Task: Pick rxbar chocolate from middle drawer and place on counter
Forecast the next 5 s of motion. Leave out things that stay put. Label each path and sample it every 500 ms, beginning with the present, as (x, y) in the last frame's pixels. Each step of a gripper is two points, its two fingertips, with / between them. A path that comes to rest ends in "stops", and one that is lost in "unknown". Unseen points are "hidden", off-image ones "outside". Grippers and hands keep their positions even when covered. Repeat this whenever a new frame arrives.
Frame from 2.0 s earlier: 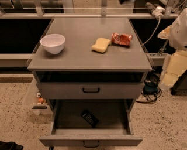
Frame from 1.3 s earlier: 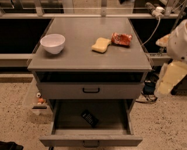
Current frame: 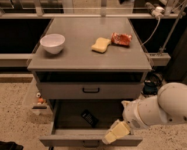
robot gripper with yellow fingers: (104, 142)/(122, 103) (102, 142)/(123, 109) (99, 145)/(123, 120) (98, 140)/(119, 115) (96, 134)/(116, 110) (95, 130)/(113, 106) (95, 128)/(112, 105) (92, 128)/(110, 104) (91, 127)/(109, 101) (89, 127)/(107, 102) (85, 127)/(101, 102)

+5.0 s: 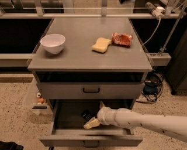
black rxbar chocolate bar: (90, 118) (90, 118) (90, 118) (90, 118) (90, 118) (90, 118) (90, 118) (90, 119) (90, 121) (93, 123) (95, 122)
robot gripper with yellow fingers: (85, 127)/(101, 102) (82, 128)/(97, 102) (79, 129)/(94, 103) (78, 130)/(91, 105) (79, 133)/(91, 109) (80, 133)/(92, 110) (80, 132)/(92, 110) (80, 129)/(89, 112) (82, 123)/(86, 116) (85, 125)/(88, 117) (86, 124)/(90, 116)

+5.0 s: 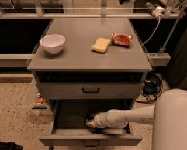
black rxbar chocolate bar: (95, 122) (101, 117) (108, 112) (113, 108) (115, 100) (126, 86) (133, 74) (130, 72) (125, 63) (120, 56) (117, 53)
robot gripper with yellow fingers: (86, 124)/(90, 116) (93, 119)/(97, 110) (100, 114)/(104, 105) (105, 110)/(109, 101) (107, 103)/(110, 93) (115, 88)/(119, 77) (122, 76)/(126, 64) (120, 73)/(123, 61) (115, 65)/(116, 54) (111, 59)/(111, 49) (109, 56)/(109, 46)

